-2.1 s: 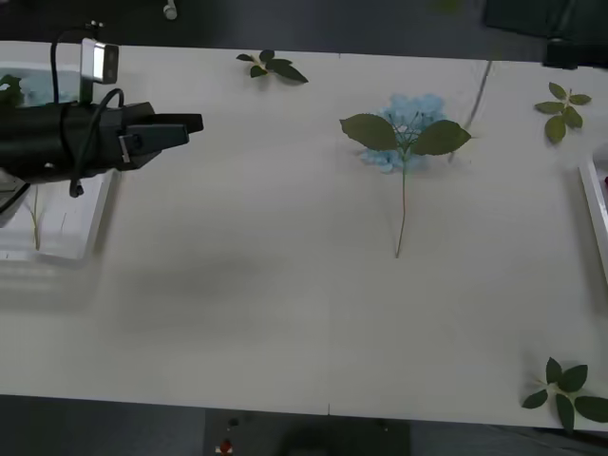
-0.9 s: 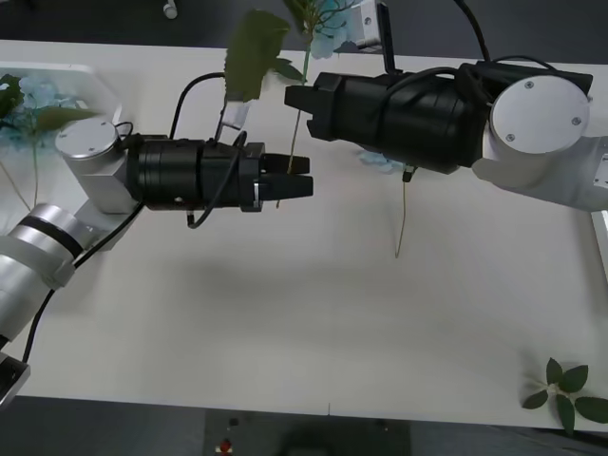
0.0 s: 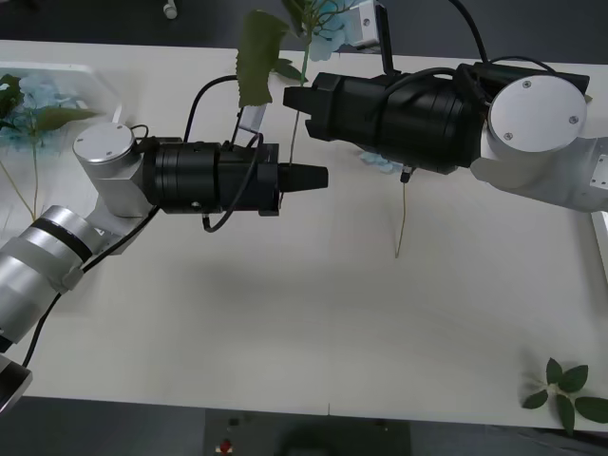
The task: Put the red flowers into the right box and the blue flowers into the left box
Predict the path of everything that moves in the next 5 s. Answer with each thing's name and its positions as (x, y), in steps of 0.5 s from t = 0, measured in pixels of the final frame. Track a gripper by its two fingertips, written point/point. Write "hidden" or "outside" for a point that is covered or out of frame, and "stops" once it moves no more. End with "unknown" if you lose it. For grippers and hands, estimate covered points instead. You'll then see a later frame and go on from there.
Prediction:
blue hydrangea flower: (304, 48) (302, 48) (283, 41) (181, 31) (40, 34) hidden hidden hidden hidden hidden hidden
blue hydrangea flower: (405, 152) (405, 152) (405, 152) (405, 152) (405, 152) (405, 152) (405, 152) (405, 152) (406, 152) (428, 133) (496, 61)
left gripper: (328, 178)/(326, 176) (328, 176)/(326, 175) (316, 167)/(314, 166) (234, 139)/(232, 138) (108, 131)/(105, 129) outside outside outside (13, 213)/(12, 209) (5, 214)/(4, 210) outside
right gripper: (283, 96)/(285, 99) (267, 96)/(290, 100) (297, 84)/(324, 91) (450, 61)/(464, 75) (473, 137)/(515, 147) (427, 164)/(466, 172) (382, 191)/(416, 198) (381, 193)/(413, 199) (397, 195)/(410, 197) (420, 178)/(426, 180) (484, 108)/(488, 113)

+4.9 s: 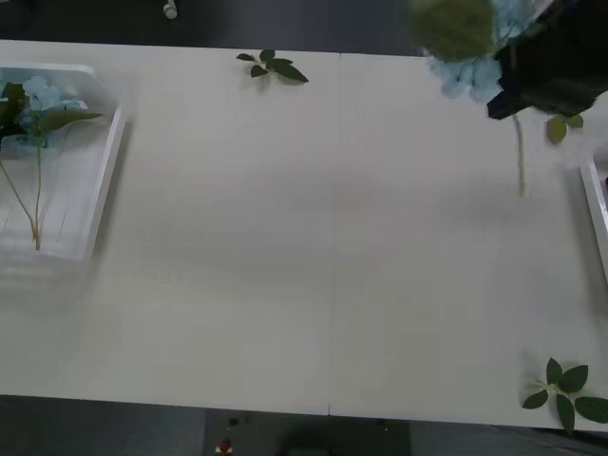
blue hydrangea flower: (502, 63) (475, 53) (426, 29) (337, 13) (285, 21) (260, 26) (256, 26) (256, 25) (202, 18) (110, 20) (17, 47)
left gripper: outside outside (105, 106)/(123, 91) (231, 124)/(234, 105) (277, 126)/(273, 110) (298, 128)/(292, 116) (298, 126)/(294, 119) (296, 122)/(295, 120) (247, 101)/(245, 98) (162, 99)/(160, 97) (81, 116)/(78, 114)
right gripper: (489, 109)/(494, 114) (463, 105)/(465, 109) (406, 71)/(408, 74) (313, 46)/(315, 48) (267, 57)/(269, 60) (242, 63)/(244, 66) (233, 65)/(243, 69) (223, 66)/(247, 70) (289, 65)/(302, 70) (399, 62)/(407, 86) (496, 85)/(504, 138)

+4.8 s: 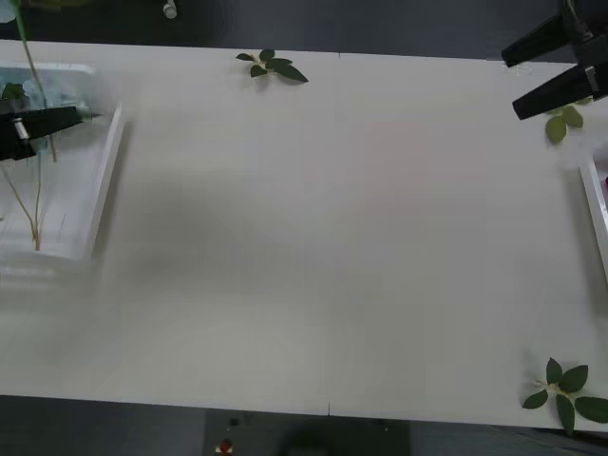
blue hydrangea flower: (21, 28) (12, 76) (3, 123) (18, 123) (32, 123) (111, 162) (123, 173) stops
blue hydrangea flower: (42, 136) (42, 136) (42, 136) (42, 142) stops
left gripper: (81, 116)/(78, 114) outside outside outside (40, 199)/(36, 194) (40, 207)/(37, 202) outside outside (172, 173)/(146, 106) (216, 215)/(197, 149) (272, 267)/(261, 201)
right gripper: (504, 58)/(516, 110) (484, 126)/(487, 179) (464, 195)/(458, 248) (476, 201)/(465, 255) (488, 207)/(471, 261) stops

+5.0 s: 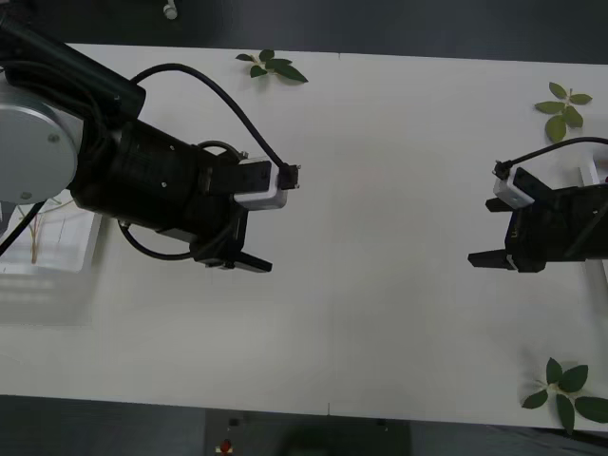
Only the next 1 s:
left gripper: (272, 267)/(261, 201) (248, 263)/(236, 198) (225, 260)/(211, 194)

